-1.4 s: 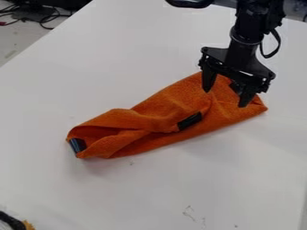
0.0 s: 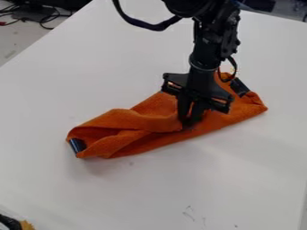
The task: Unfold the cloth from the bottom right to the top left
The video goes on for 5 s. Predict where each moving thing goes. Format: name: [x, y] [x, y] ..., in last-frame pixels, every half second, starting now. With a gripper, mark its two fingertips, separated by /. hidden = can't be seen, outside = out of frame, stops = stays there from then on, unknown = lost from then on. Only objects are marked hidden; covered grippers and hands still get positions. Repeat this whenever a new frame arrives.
black robot gripper: [183, 121]/[193, 123] [188, 110]/[194, 111] [173, 80]/[179, 81] [167, 85]/[187, 87] [166, 105]/[197, 109] [168, 122]/[201, 128] [174, 125]/[209, 133] [180, 118]/[218, 130] [182, 120]/[219, 132] [182, 126]/[218, 136] [180, 125]/[212, 133]

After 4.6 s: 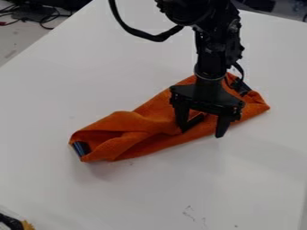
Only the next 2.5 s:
orange cloth: [173, 119] [173, 119] [171, 117] [168, 112] [164, 106] [161, 102]
black robot gripper: [182, 127]/[218, 137] [179, 124]/[210, 132] [174, 115]/[198, 121] [165, 97]/[182, 100] [156, 78]/[165, 80] [149, 63]/[152, 64]

